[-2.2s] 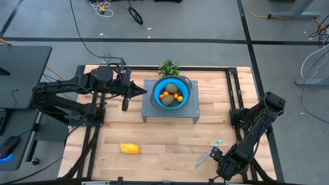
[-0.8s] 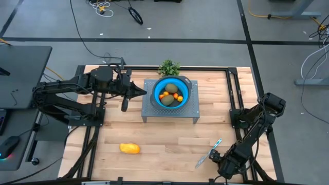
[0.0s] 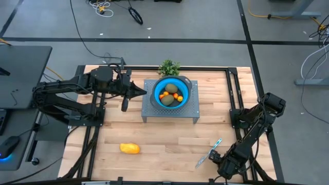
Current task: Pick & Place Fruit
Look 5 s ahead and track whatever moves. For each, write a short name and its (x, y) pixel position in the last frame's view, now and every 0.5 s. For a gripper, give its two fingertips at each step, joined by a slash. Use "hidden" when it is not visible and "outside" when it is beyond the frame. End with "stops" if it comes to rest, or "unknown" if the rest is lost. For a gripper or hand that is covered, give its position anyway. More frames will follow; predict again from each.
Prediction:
dark round fruit: hidden hidden hidden hidden hidden hidden hidden (186, 134) (182, 126) (184, 125) (185, 124)
robot's left gripper: (146, 93)/(146, 93) (146, 93)/(146, 93) (146, 90)/(146, 90) (145, 90)/(145, 90) (145, 91)/(145, 91) (143, 90)/(143, 90) (138, 90)/(138, 90) (133, 89)/(133, 89) stops
robot's right gripper: (228, 170)/(217, 164) (228, 170)/(218, 164) (227, 171)/(217, 166) (226, 175)/(216, 168) (220, 173)/(210, 166) (212, 170)/(203, 162) (195, 151)/(190, 141) (186, 143)/(183, 132) (183, 129)/(181, 116) (185, 128)/(183, 115) (185, 132)/(180, 119)

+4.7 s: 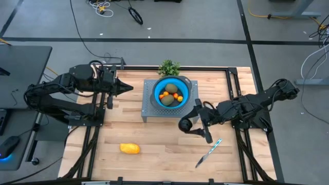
dark round fruit: (185, 125) (185, 123) (189, 115) (199, 98) (203, 87) (203, 77) (195, 79) (186, 86) (182, 89) (179, 90) (178, 91)
robot's right gripper: (185, 132)/(182, 119) (185, 131)/(180, 118) (191, 120)/(185, 107) (202, 99)/(198, 87) (201, 90)/(200, 78) (200, 78)/(203, 67) (193, 83)/(196, 72) (182, 93)/(184, 82) (180, 94)/(182, 83) (175, 97)/(177, 87) (175, 96)/(178, 86)

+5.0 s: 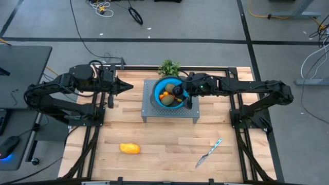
dark round fruit: (178, 91) (179, 95) (178, 99) stops
robot's right gripper: (175, 96)/(178, 86) (175, 97)/(178, 85) (175, 97)/(178, 85) (178, 95)/(181, 84) (180, 93)/(183, 83) (181, 95)/(181, 91) (182, 92)/(182, 91) (187, 92)/(187, 92) (206, 86)/(206, 85) (220, 82)/(220, 82) (223, 81)/(223, 81)

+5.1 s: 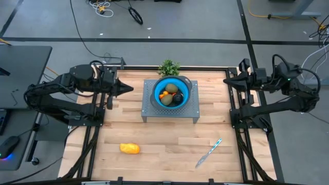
robot's left gripper: (133, 89)/(133, 89) (133, 91)/(133, 91) (140, 103)/(140, 103) (140, 109)/(140, 109) (138, 115)/(138, 115) (140, 126)/(140, 126) (136, 133)/(136, 133) (132, 133)/(132, 133) (132, 140)/(132, 140) (136, 151)/(136, 151) (134, 152)/(134, 152)

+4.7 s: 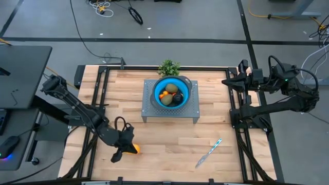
robot's left gripper: (136, 153)/(136, 153) (133, 154)/(133, 154) (131, 158)/(131, 158) (130, 154)/(129, 158) (130, 148)/(129, 160) (130, 145)/(128, 157) (130, 144)/(128, 156) (129, 143)/(128, 156) (130, 141)/(128, 154) (129, 140)/(127, 153) (131, 143)/(129, 156)

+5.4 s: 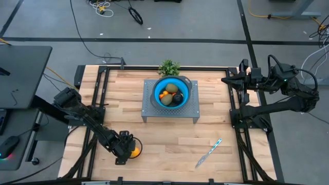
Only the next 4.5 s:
yellow mango: (130, 151) (130, 150) (130, 151) (130, 151) (131, 153) (131, 154) (132, 153) (132, 150) (132, 143) (133, 137)
robot's left gripper: (129, 144)/(128, 157) (129, 144)/(128, 157) (129, 145)/(128, 156) (130, 147)/(129, 156) (130, 150)/(129, 159) (131, 150)/(130, 159) (132, 150)/(130, 158) (131, 149)/(129, 157) (131, 140)/(129, 148) (135, 130)/(134, 138)

